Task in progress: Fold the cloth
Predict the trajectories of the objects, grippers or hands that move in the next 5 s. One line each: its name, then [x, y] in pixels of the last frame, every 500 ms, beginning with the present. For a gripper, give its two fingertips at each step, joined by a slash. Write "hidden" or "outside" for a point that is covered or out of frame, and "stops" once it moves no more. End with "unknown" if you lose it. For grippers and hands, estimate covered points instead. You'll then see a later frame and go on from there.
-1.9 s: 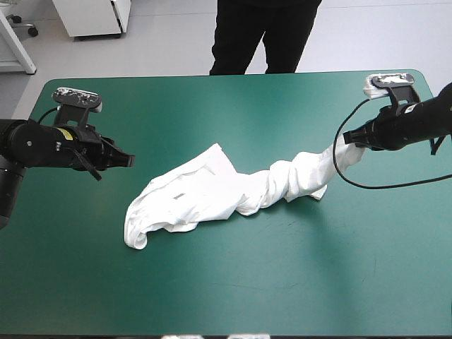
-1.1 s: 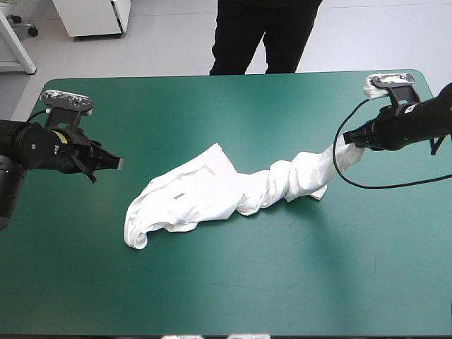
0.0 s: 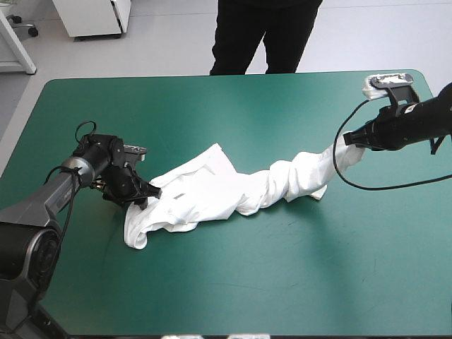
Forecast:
white cloth: [232, 188] [217, 172] [201, 156] [191, 152] [200, 187] [209, 222] [212, 216] stops
left gripper: [143, 208]/[141, 201] [111, 159]/[109, 153] [79, 110]/[78, 104] [62, 77]/[61, 72] [96, 106]/[95, 101] [130, 134]/[129, 129] [158, 123]/[158, 118] [169, 135]/[169, 126] [163, 145]/[169, 123] [149, 170]/[156, 148] [135, 196]/[143, 172]
right gripper: [357, 145]/[357, 140] [372, 119]/[372, 114] [387, 94]/[387, 88] [394, 81]/[395, 75] [376, 118]/[376, 113] [358, 155]/[358, 150] [337, 150]/[336, 146] [334, 143]/[332, 134] [342, 142]/[335, 121] [363, 169]/[355, 144] [383, 195]/[375, 167]

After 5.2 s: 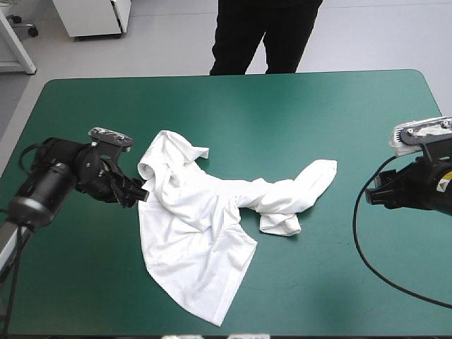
white cloth: [211, 218] [211, 218] [211, 218] [211, 218] [211, 215] [210, 201] [209, 188] [198, 195] [185, 210] [182, 211] [203, 186]
left gripper: [129, 206]/[138, 182] [144, 205]/[143, 192] [143, 205]/[141, 201] [143, 205]/[141, 201] [141, 199]/[139, 196] [129, 169]/[128, 165] [117, 139]/[116, 135] outside outside outside [123, 109]/[122, 104]
right gripper: [392, 206]/[383, 176] [389, 203]/[381, 173] [376, 193]/[369, 165] [336, 174]/[331, 155] [327, 165]/[326, 157] [337, 144]/[336, 137] [346, 122]/[345, 118] outside outside outside [371, 138]/[371, 133]

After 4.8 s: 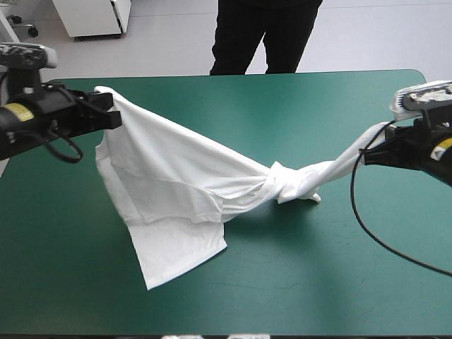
white cloth: [201, 186] [209, 186] stops
left gripper: [110, 103]/[109, 97] [149, 122]/[149, 117] [146, 128]/[147, 114] [124, 138]/[127, 110] [113, 188]/[116, 162] [131, 203]/[118, 188] [148, 215]/[121, 210] [142, 212]/[131, 208] [140, 210]/[136, 208] stops
right gripper: [386, 134]/[387, 129] [339, 146]/[338, 142] [349, 139]/[347, 126] [372, 136]/[367, 109] [374, 180]/[367, 149] [373, 184]/[366, 154] [371, 189]/[364, 158] [355, 199]/[348, 171] [339, 196]/[334, 173] [327, 188]/[324, 169] [322, 179]/[321, 174]

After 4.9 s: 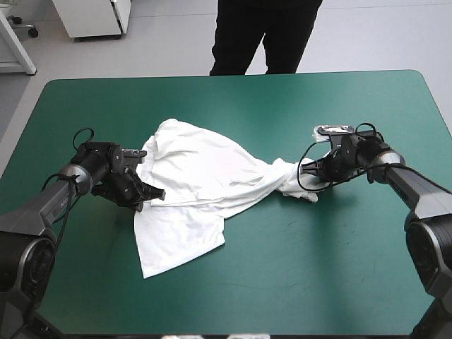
white cloth: [210, 186] [209, 185] [198, 133] [197, 122] [214, 143] [237, 167] [252, 178] [258, 180] stops
left gripper: [140, 210]/[136, 208] [137, 203]/[134, 200] [63, 71]/[61, 66] outside outside [120, 128]/[119, 124] [134, 127]/[132, 123] [154, 129]/[153, 123] [155, 141]/[160, 130] [153, 153]/[162, 133] [151, 176]/[161, 149]
right gripper: [322, 179]/[321, 174] [321, 177]/[320, 173] [385, 77]/[384, 71] outside outside [357, 131]/[357, 126] [344, 135]/[344, 130] [327, 140]/[327, 134] [327, 135]/[325, 118] [341, 136]/[337, 111] [369, 160]/[363, 129]

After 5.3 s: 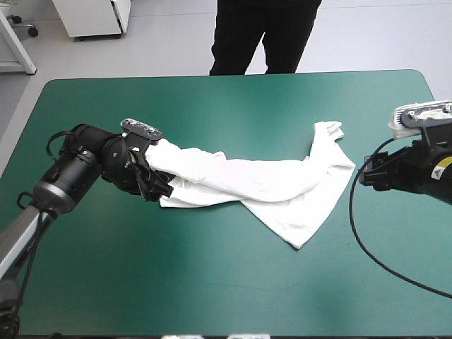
white cloth: [260, 180] [260, 180] [261, 179] [261, 179] [261, 179] [261, 178] [229, 143] [210, 147] [194, 158] [181, 170] [218, 179]
left gripper: [155, 201]/[165, 177] [176, 205]/[157, 195] [172, 201]/[169, 198] [172, 201]/[169, 198] [172, 201]/[169, 198] [173, 182]/[170, 179] [150, 101]/[149, 97] outside outside outside [91, 78]/[90, 73]
right gripper: [381, 189]/[374, 157] [373, 203]/[367, 170] [355, 247]/[341, 220] [319, 253]/[305, 232] [308, 248]/[292, 236] [306, 235]/[300, 231] [358, 165]/[356, 160] outside outside outside [376, 108]/[374, 103]

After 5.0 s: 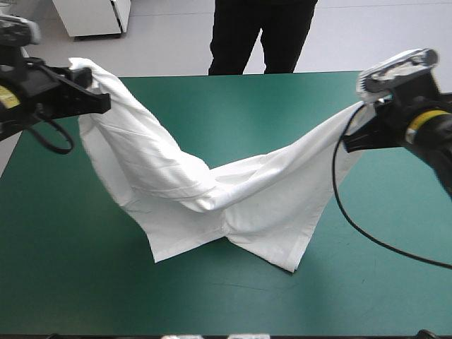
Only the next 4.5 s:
white cloth: [218, 179] [240, 183] [242, 186] stops
left gripper: [89, 78]/[88, 72] [151, 103]/[151, 99] [171, 122]/[172, 117] [148, 121]/[153, 98] [117, 171]/[126, 142] [135, 216]/[140, 189] [165, 233]/[154, 214] [178, 242]/[152, 231] [176, 240]/[159, 233] [172, 236]/[168, 232]
right gripper: [377, 108]/[376, 103] [332, 115]/[330, 111] [326, 132]/[324, 127] [350, 130]/[343, 107] [390, 144]/[382, 112] [388, 151]/[379, 118] [385, 153]/[377, 120] [386, 153]/[379, 120] [372, 155]/[366, 126] [353, 157]/[349, 134]

